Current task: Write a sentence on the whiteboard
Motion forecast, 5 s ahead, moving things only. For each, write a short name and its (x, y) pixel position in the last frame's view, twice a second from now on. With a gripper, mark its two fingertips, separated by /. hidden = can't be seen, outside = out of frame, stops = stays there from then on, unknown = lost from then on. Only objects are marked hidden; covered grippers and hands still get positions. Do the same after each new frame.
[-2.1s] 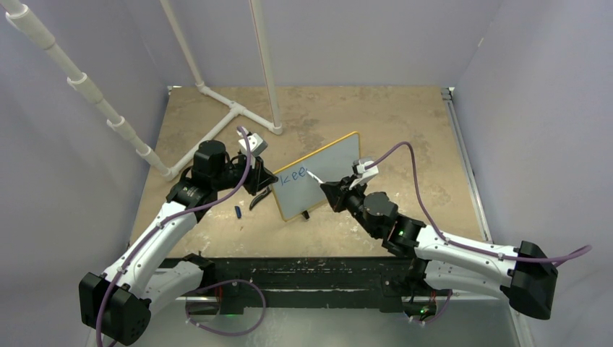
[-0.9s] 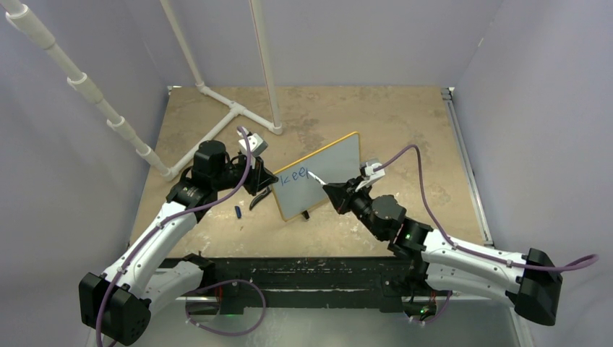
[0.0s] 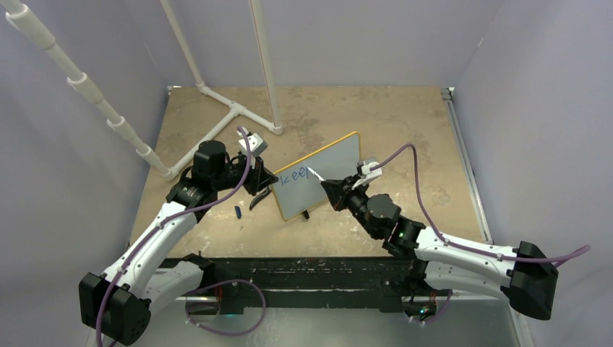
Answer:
white marker pen: (321, 179) (323, 179) (321, 182) (323, 183) (331, 183) (337, 182) (343, 182) (345, 182) (341, 185) (336, 189) (335, 189)
robot's left gripper: (276, 176)/(277, 177) (276, 176)/(277, 177) (276, 176)/(277, 177) (276, 176)/(278, 177) (272, 163)/(284, 176) (300, 148)/(312, 161) (313, 153)/(318, 158) (316, 160)/(317, 161) (315, 165)/(316, 167) (310, 156)/(316, 166) (305, 149)/(316, 164)
robot's right gripper: (324, 180)/(325, 180) (326, 181)/(327, 180) (324, 183)/(325, 183) (325, 185)/(326, 185) (333, 185)/(334, 185) (346, 182)/(348, 182) (349, 183)/(350, 183) (350, 184)/(351, 183) (339, 192)/(341, 191) (341, 192)/(342, 191) (344, 194)/(346, 193)

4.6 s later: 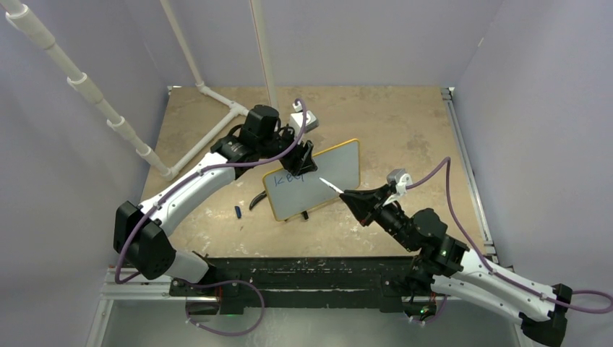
robot's right gripper: (341, 193)/(342, 192) (345, 194)/(347, 193) (344, 192)/(346, 192) (335, 191)/(337, 190) (333, 187)/(335, 186) (332, 185)/(333, 185) (333, 183)/(334, 182) (339, 180)/(340, 179) (336, 178)/(337, 178) (335, 181)/(336, 180) (333, 187)/(335, 186)

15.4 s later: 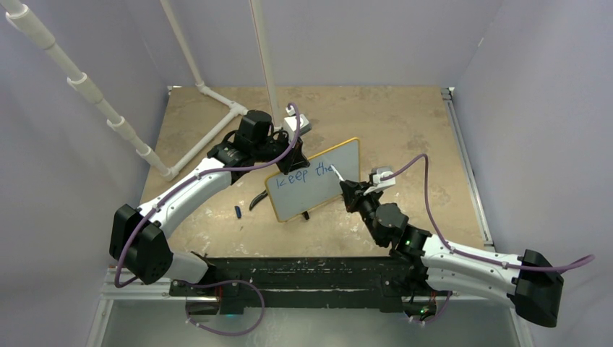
white marker pen: (341, 178) (344, 179) (354, 175) (362, 167) (358, 169) (355, 171) (355, 169) (353, 167) (351, 171) (349, 180) (349, 180)
robot's left gripper: (309, 162)/(310, 164) (309, 162)/(310, 164) (309, 161)/(312, 167) (314, 149)/(323, 162) (322, 148)/(329, 156) (326, 151)/(327, 153) stops
robot's right gripper: (343, 180)/(344, 180) (346, 181)/(348, 181) (357, 178)/(359, 177) (360, 170)/(361, 170) (358, 171)/(359, 171) (356, 173)/(358, 172) (356, 169)/(358, 169) (355, 168)/(357, 168) (353, 173)/(354, 172) (350, 184)/(351, 183) (351, 180)/(352, 180)

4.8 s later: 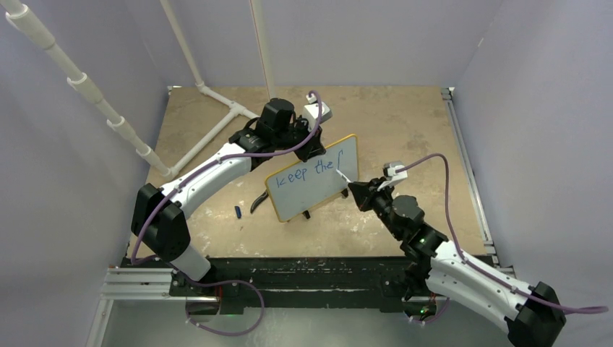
white marker pen: (349, 181) (349, 179) (349, 175) (352, 172) (352, 172) (352, 173) (353, 175) (354, 172) stops
robot's right gripper: (350, 183)/(352, 182) (350, 181)/(351, 180) (351, 177)/(352, 177) (354, 175)/(355, 174) (354, 173)/(355, 173) (354, 175)/(355, 174) (354, 177)/(355, 177) (357, 173)/(358, 173) stops

